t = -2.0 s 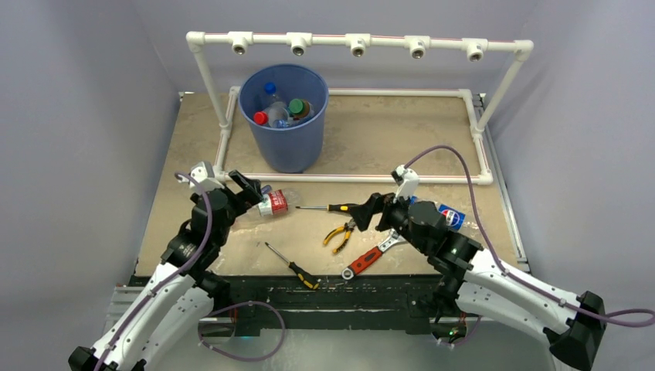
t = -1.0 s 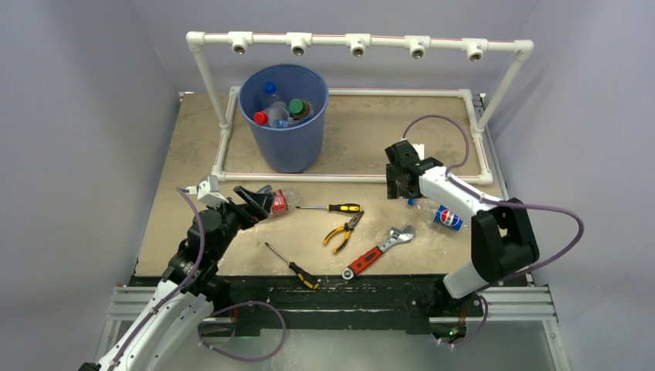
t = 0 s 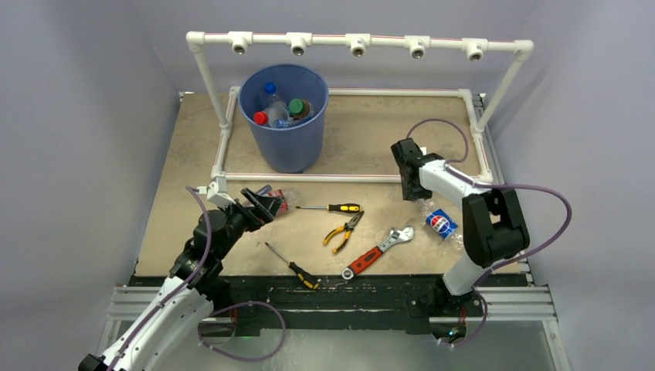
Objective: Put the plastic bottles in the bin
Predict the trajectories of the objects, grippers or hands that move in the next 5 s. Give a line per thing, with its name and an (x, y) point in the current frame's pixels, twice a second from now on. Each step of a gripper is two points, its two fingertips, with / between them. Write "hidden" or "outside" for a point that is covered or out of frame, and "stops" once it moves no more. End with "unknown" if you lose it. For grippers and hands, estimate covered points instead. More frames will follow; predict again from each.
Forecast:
Pepsi bottle: (439, 220) (440, 221) (440, 222) (439, 229) (438, 234) stops
robot's left gripper: (264, 206)/(282, 198) (265, 207)/(283, 198) (270, 207)/(287, 198) (273, 211)/(288, 202) (274, 211)/(289, 202) (275, 213)/(290, 204) (245, 204)/(265, 184) (243, 225)/(259, 199) (246, 227)/(256, 200) (246, 222)/(252, 197) (246, 216)/(250, 202)
robot's right gripper: (414, 197)/(424, 197) (400, 180)/(430, 181) (405, 193)/(434, 199) (404, 202)/(426, 206) (394, 205)/(416, 207) (390, 199)/(414, 202) (370, 174)/(392, 176) (311, 188)/(331, 182) (292, 180)/(311, 174) (277, 195)/(293, 188) (275, 211)/(290, 203)

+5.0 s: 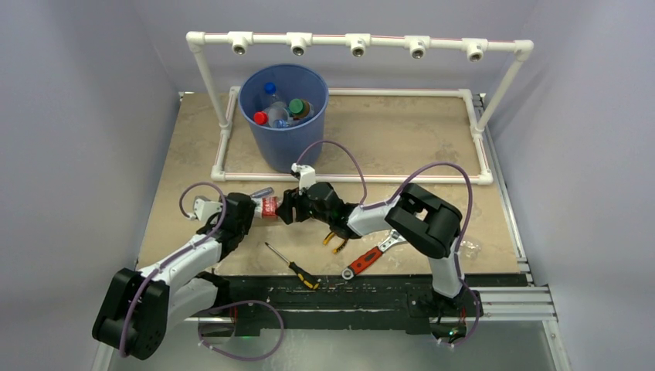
red-label water bottle: (261, 208) (257, 212) (258, 187) (277, 183) (286, 180) (308, 181) (323, 182) (332, 184) (332, 183) (322, 182) (310, 155)
robot's left gripper: (246, 216)/(250, 202) (244, 213)/(245, 207) (238, 177)/(242, 173) (280, 177)/(283, 182) (282, 178)/(284, 184) (273, 145)/(283, 170) (293, 107)/(299, 126) (309, 121)/(313, 147) (318, 122)/(320, 148) (329, 138)/(330, 150) (321, 125)/(325, 133)
robot's right gripper: (275, 211)/(290, 203) (277, 204)/(295, 194) (302, 205)/(319, 183) (308, 226)/(314, 197) (282, 225)/(286, 204) (301, 221)/(304, 201) (306, 223)/(311, 204) (310, 223)/(315, 204) (308, 222)/(314, 204) (304, 221)/(311, 202) (312, 225)/(325, 196)

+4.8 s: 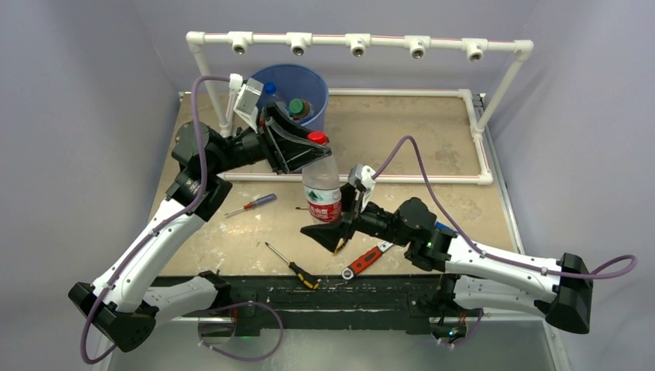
red-label water bottle: (321, 181) (288, 100) (300, 85) (310, 92) stops
robot's left gripper: (328, 139)/(330, 147) (263, 61)/(274, 68) (292, 60)/(304, 67) (315, 69)/(326, 76) (313, 79)/(322, 87) (295, 67)/(325, 89) (285, 45)/(314, 61) (338, 70)/(340, 71) (335, 73)/(336, 73) (321, 72)/(334, 76) (353, 158)/(378, 175)
robot's right gripper: (302, 227)/(313, 199) (372, 217)/(382, 186) (356, 220)/(372, 197) (358, 222)/(374, 200) (356, 222)/(374, 201) (356, 221)/(374, 200) (355, 220)/(373, 199) (355, 219)/(373, 198) (356, 219)/(374, 199) (370, 202)/(392, 189) (380, 182)/(410, 189)

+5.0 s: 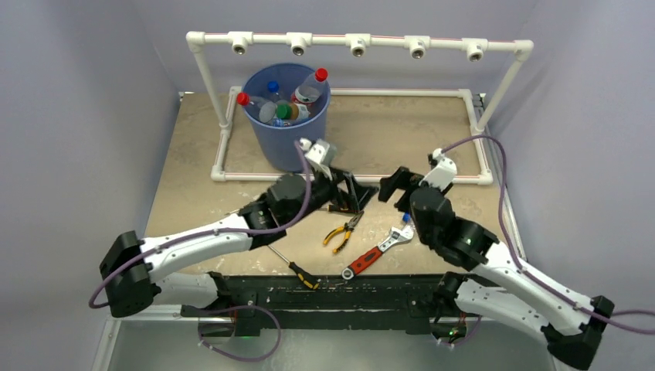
Pepsi bottle: (439, 235) (439, 235) (439, 235) (439, 235) (439, 235) (442, 236) (433, 232) (416, 213) (389, 218) (365, 229) (344, 223)
robot's left gripper: (352, 171)/(377, 185) (357, 200)/(383, 202) (382, 209)/(394, 234) (414, 200)/(407, 230) (431, 218)/(420, 244) (442, 222)/(433, 242) (435, 226)/(432, 236) (417, 208)/(415, 218) (381, 206)/(381, 217) (338, 234)/(334, 243) (323, 217)/(319, 223)
robot's right gripper: (384, 178)/(414, 186) (426, 162)/(447, 177) (435, 171)/(454, 179) (437, 176)/(455, 180) (441, 178)/(458, 180) (439, 179)/(457, 181) (440, 180)/(458, 181) (438, 175)/(459, 174) (403, 170)/(428, 163) (366, 208)/(382, 189) (357, 230)/(364, 209)

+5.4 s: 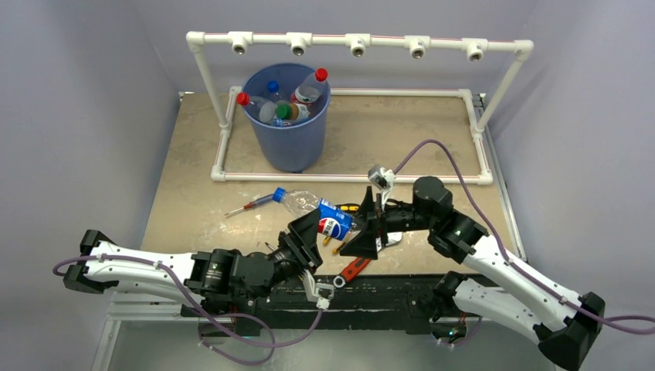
Pepsi bottle: (326, 217) (334, 210) (355, 197) (366, 193) (368, 196) (369, 198) (333, 145) (289, 86) (288, 87) (289, 89) (291, 92)
robot's left gripper: (322, 212)/(318, 218) (322, 206)/(320, 227) (295, 172)/(330, 204) (306, 159)/(326, 164) (325, 146)/(332, 147) (339, 151)/(343, 152) (289, 80)/(301, 84) (289, 52)/(304, 58) (282, 55)/(295, 60) (288, 64)/(299, 69) (269, 56)/(307, 73)
robot's right gripper: (340, 251)/(341, 229) (347, 235)/(352, 217) (367, 217)/(376, 199) (373, 221)/(379, 200) (373, 224)/(379, 202) (374, 225)/(379, 203) (383, 221)/(395, 192) (378, 222)/(391, 194) (374, 221)/(389, 194) (370, 223)/(383, 196) (370, 223)/(383, 196)

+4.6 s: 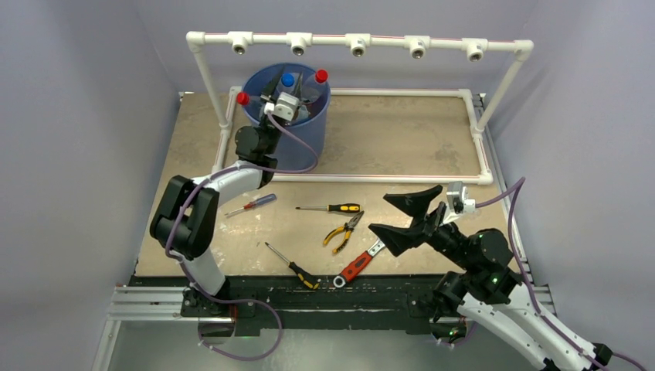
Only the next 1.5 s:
robot's left gripper: (286, 65)/(301, 72) (255, 49)/(297, 66) (209, 94)/(250, 88) (192, 164)/(228, 150)
robot's right gripper: (370, 223)/(383, 196) (370, 223)/(383, 196) (378, 197)/(398, 184) (396, 176)/(415, 183)

